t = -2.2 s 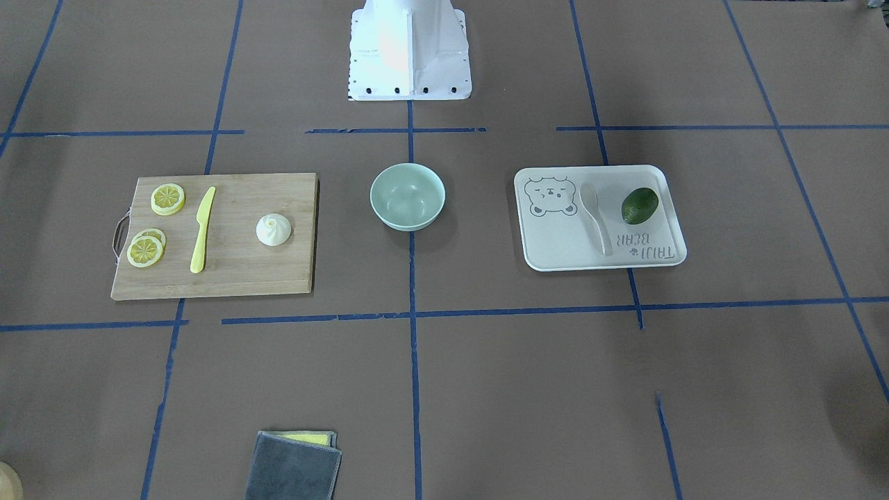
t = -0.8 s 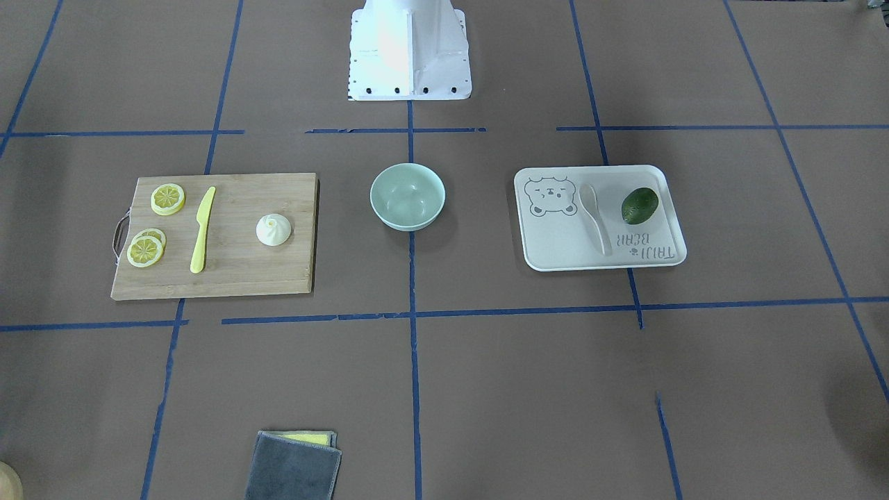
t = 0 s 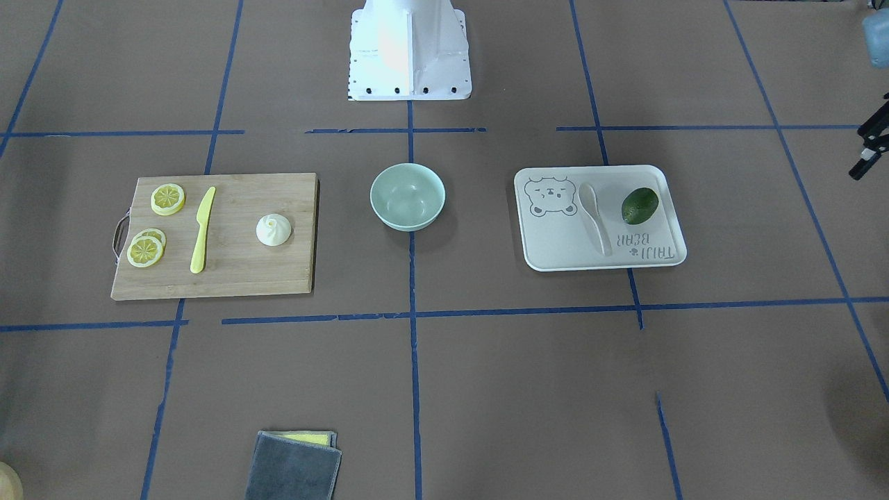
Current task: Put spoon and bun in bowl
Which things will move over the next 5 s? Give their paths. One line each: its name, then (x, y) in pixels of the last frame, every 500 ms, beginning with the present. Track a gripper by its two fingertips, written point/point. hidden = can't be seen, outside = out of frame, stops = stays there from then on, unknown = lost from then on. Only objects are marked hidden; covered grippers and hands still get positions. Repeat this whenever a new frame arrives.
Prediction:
white spoon: (594, 215) (594, 215) (594, 215) (594, 215) (594, 215) (594, 215) (593, 212) (592, 210) (517, 210) (461, 210) (437, 211)
robot's left gripper: outside/(858, 180) (743, 224)/(692, 204) (676, 229)/(633, 224) (621, 235)/(588, 237) (613, 234)/(583, 237) (609, 232)/(580, 234) (601, 235)/(590, 236) (594, 232)/(586, 232) (546, 233)/(539, 234) (459, 224)/(452, 227) (440, 214)/(432, 218)

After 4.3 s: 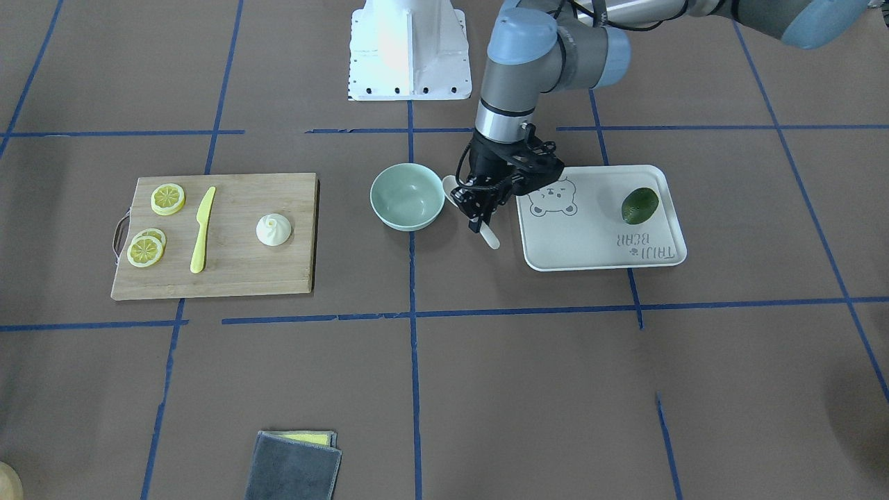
white spoon: (469, 210) (446, 210) (422, 211) stops
robot's left gripper: (484, 228)/(478, 231) (441, 216)/(434, 219) (450, 207)/(423, 216) (508, 195)/(458, 195) (664, 236)/(604, 223) (868, 222)/(803, 210) outside outside stops
robot's right gripper: outside outside outside outside outside outside outside (54, 222)/outside (222, 226)/(166, 244) (285, 213)/(235, 227) (300, 221)/(259, 232)

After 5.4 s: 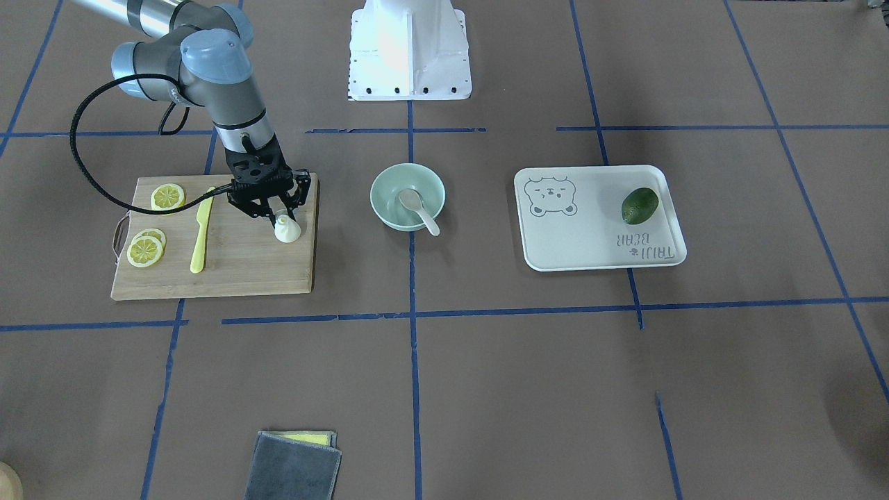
white bun: (288, 228) (337, 209) (386, 190) (402, 189) (392, 201) stops
robot's right gripper: (294, 223)/(278, 227) (354, 205)/(342, 207) (405, 179)/(388, 182) (419, 168)/(373, 177) (398, 167)/(346, 178) (270, 216)/(208, 236) (44, 243)/outside outside outside outside outside

